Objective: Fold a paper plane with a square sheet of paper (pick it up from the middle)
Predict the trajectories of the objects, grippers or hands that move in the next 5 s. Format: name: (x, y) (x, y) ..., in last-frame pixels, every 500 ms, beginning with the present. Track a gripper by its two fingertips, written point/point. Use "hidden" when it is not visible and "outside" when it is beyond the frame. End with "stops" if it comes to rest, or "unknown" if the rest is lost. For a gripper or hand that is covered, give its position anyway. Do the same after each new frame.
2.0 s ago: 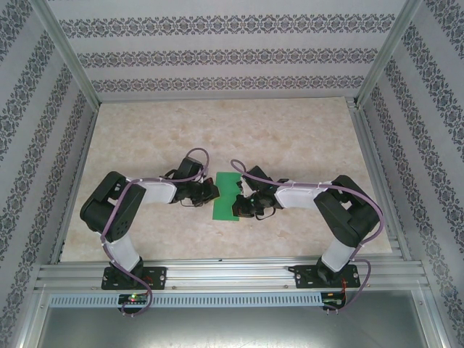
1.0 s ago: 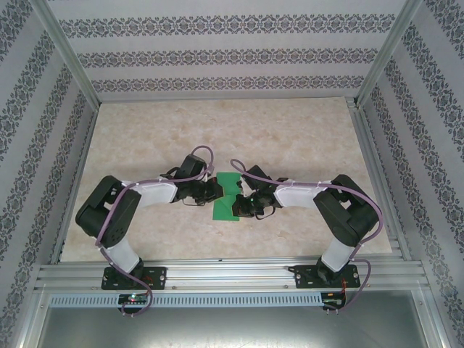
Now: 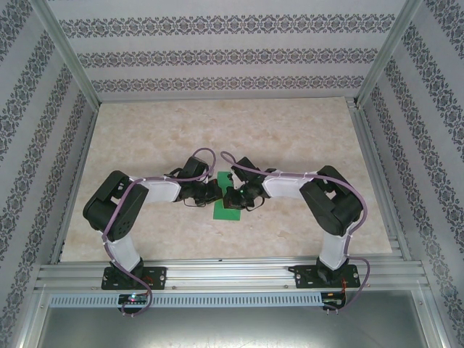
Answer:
robot's left gripper: (222, 197)/(222, 197) (221, 197)/(222, 197) (222, 197)/(222, 197) (221, 197)/(222, 197) (220, 194)/(222, 193) (228, 198)/(229, 197) (226, 200)/(227, 199) (216, 192)/(217, 192) (209, 186)/(211, 185) (219, 191)/(221, 190) (220, 194)/(222, 194)
robot's right gripper: (225, 207)/(226, 207) (230, 214)/(232, 214) (240, 223)/(242, 223) (231, 208)/(232, 208) (233, 212)/(234, 212) (233, 212)/(233, 212) (233, 212)/(233, 212) (232, 212)/(232, 212) (230, 208)/(234, 209) (236, 197)/(243, 200) (234, 201)/(241, 203)

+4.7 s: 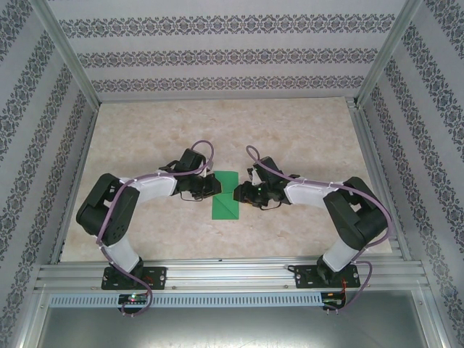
green folded paper sheet: (225, 195) (225, 195) (225, 195) (226, 195) (228, 193) (240, 176) (269, 179) (239, 194) (232, 196) stops
robot's left gripper: (220, 192)/(222, 192) (220, 196)/(222, 195) (220, 196)/(222, 196) (220, 196)/(222, 196) (218, 193)/(220, 192) (199, 179)/(203, 177) (175, 182)/(183, 179) (160, 189)/(170, 184) (176, 194)/(186, 190) (200, 190)/(208, 186) (221, 182)/(224, 181)
robot's right gripper: (234, 198)/(242, 201) (235, 201)/(241, 203) (235, 201)/(240, 203) (233, 199)/(238, 201) (231, 200)/(233, 201) (244, 183)/(245, 183) (271, 182)/(272, 182) (232, 201)/(236, 199) (225, 195)/(229, 196) (226, 203)/(229, 204) (232, 191)/(237, 193)

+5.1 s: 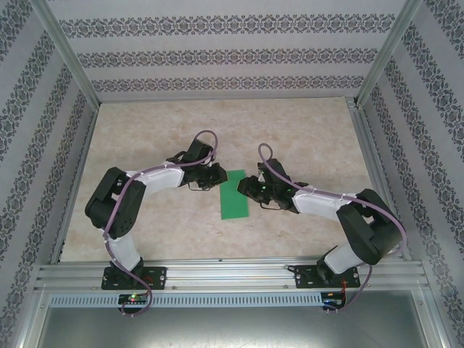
robot's left gripper: (224, 181)/(227, 180) (225, 180)/(228, 179) (222, 185)/(225, 184) (227, 199)/(236, 201) (234, 210)/(245, 219) (239, 209)/(242, 211) (235, 209)/(236, 210) (230, 209)/(230, 209) (229, 208)/(229, 208) (224, 205)/(224, 205) (224, 201)/(224, 201)
robot's right gripper: (239, 188)/(245, 191) (242, 195)/(248, 199) (240, 193)/(245, 196) (238, 191)/(239, 192) (239, 192)/(239, 193) (239, 193)/(240, 193) (243, 188)/(248, 191) (240, 181)/(242, 182) (234, 186)/(236, 186) stops

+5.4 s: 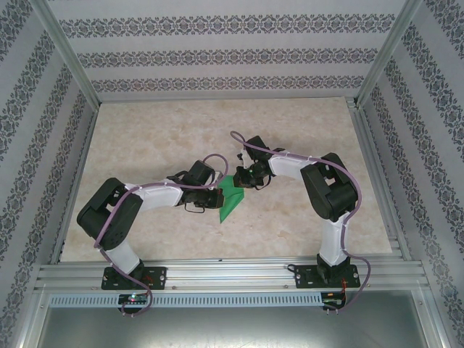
robot's right gripper: (236, 186)/(238, 186) (236, 186)/(238, 186) (236, 186)/(238, 186) (236, 186)/(238, 186) (236, 186)/(238, 186) (246, 176)/(248, 177) (235, 211)/(236, 211) (223, 217)/(223, 217) (221, 217)/(221, 217) stops

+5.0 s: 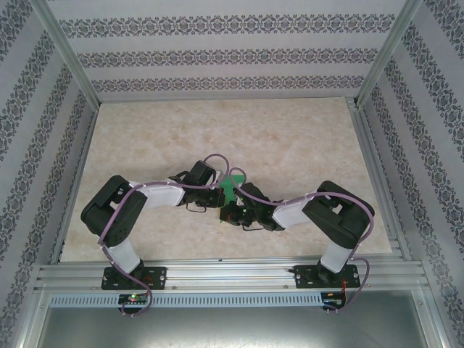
robot's right gripper: (220, 217)/(220, 217) (218, 218)/(219, 218) (219, 219)/(219, 219) (222, 213)/(222, 213) (222, 212)/(222, 212) (229, 207)/(229, 207) (231, 204)/(231, 204) (234, 201)/(234, 201) (238, 194)/(239, 194) (240, 195)/(240, 196) (242, 190)/(243, 190)

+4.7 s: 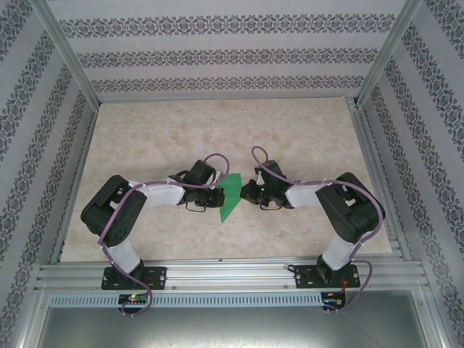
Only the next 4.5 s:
robot's left gripper: (222, 202)/(223, 202) (222, 202)/(223, 202) (222, 202)/(223, 202) (222, 203)/(222, 203) (215, 193)/(222, 194) (228, 208)/(232, 208) (227, 213)/(229, 213) (227, 213)/(229, 213) (226, 206)/(229, 206) (230, 214)/(232, 213)
robot's right gripper: (241, 195)/(242, 195) (241, 192)/(242, 192) (244, 191)/(244, 191) (233, 195)/(234, 196) (235, 197)/(236, 198) (235, 197)/(236, 198) (235, 197)/(236, 198) (231, 199)/(231, 200) stops

